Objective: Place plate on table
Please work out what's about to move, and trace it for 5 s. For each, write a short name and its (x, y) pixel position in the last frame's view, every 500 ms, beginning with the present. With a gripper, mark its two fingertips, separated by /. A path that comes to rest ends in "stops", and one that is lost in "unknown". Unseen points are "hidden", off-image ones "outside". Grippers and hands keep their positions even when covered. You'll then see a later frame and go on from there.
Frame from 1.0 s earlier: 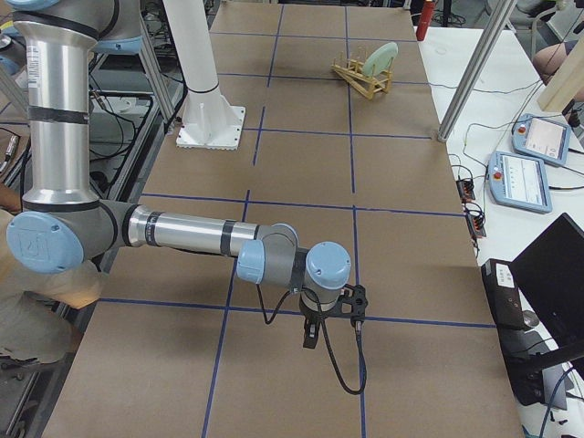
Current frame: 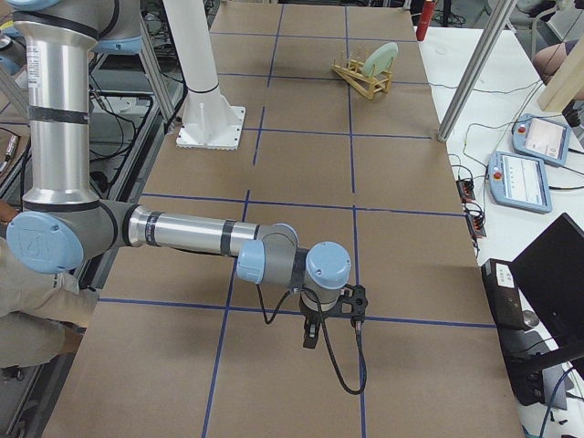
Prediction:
pale green plate: (380, 60) (380, 60) (380, 60) (380, 60) (380, 60) (380, 60) (375, 58) (366, 54) (358, 50) (335, 63) (308, 85)
right gripper: outside outside outside (364, 14)/(374, 12) (371, 27)/(382, 24) (379, 40)/(390, 37) (380, 45)/(390, 42) (374, 42)/(381, 39) (369, 39)/(372, 37) (349, 58)/(350, 55) (327, 86)/(328, 82)

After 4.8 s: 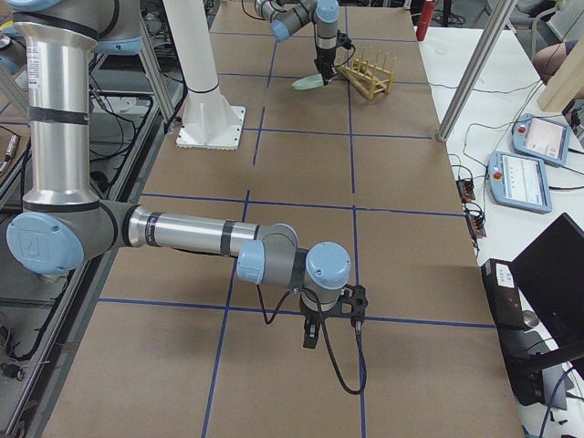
pale green plate: (310, 82) (305, 91) (300, 100) stops

